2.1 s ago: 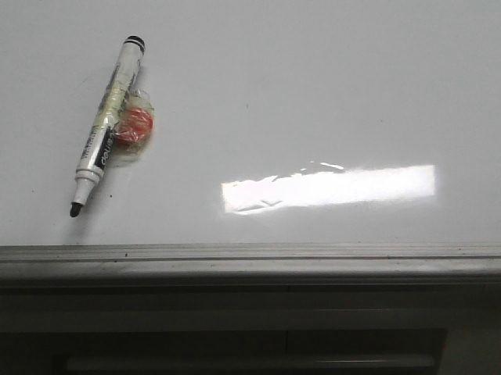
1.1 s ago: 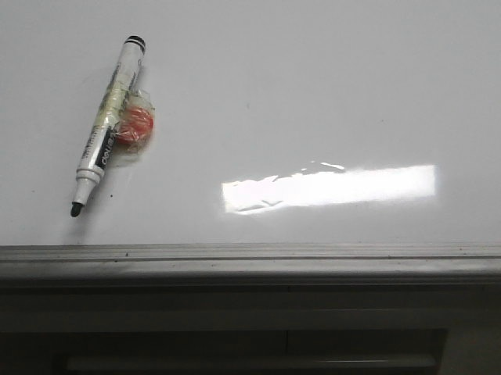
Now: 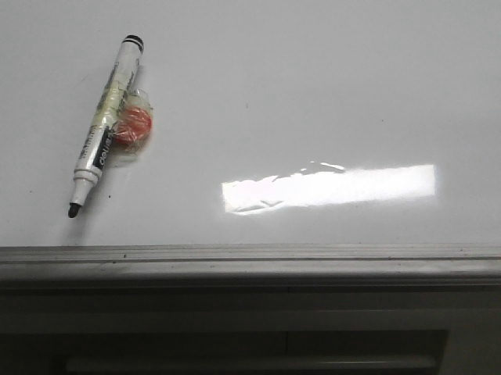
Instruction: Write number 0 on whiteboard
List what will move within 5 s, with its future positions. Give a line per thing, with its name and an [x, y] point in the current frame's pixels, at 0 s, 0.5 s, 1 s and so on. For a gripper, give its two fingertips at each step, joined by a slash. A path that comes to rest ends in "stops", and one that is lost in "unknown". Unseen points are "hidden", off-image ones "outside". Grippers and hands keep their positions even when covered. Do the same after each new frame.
white marker with taped red magnet: [110, 123] [110, 123] [110, 123] [165, 104] [207, 72] [242, 30] [244, 29] [235, 44] [436, 11] [414, 6] [386, 14]
left black gripper: outside outside [114, 170]/[63, 173] [147, 173]/[121, 153] [175, 154]/[165, 120] [199, 121]/[198, 79] [202, 120]/[201, 75] [199, 129]/[193, 83] outside outside outside

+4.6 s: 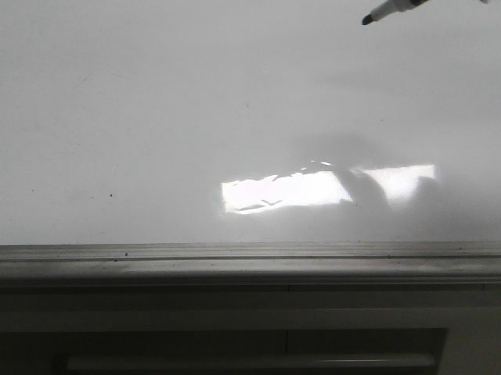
white marker with taped red magnet: [395, 7] [383, 16] [382, 34] [399, 65] [415, 95] [446, 40] [399, 17] [362, 19] [289, 18] [156, 8] hidden
right black gripper: outside outside [379, 11]/[405, 12] [390, 40]/[420, 42] [401, 69]/[434, 72] [434, 18]/[465, 20] outside outside [337, 3]/[364, 0] outside outside

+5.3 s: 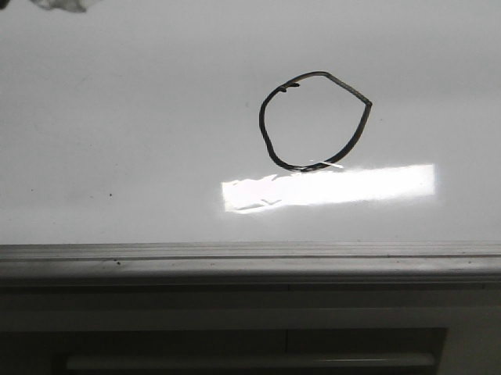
white marker with taped red magnet: [51, 2] [3, 2] [41, 16] [76, 30] [108, 44] [140, 58] [146, 61] stops
left black gripper: outside outside [67, 59]/[41, 66] [94, 57]/[59, 69] [138, 53]/[88, 75] [182, 49]/[118, 80] [63, 10]/[35, 24] outside outside outside outside

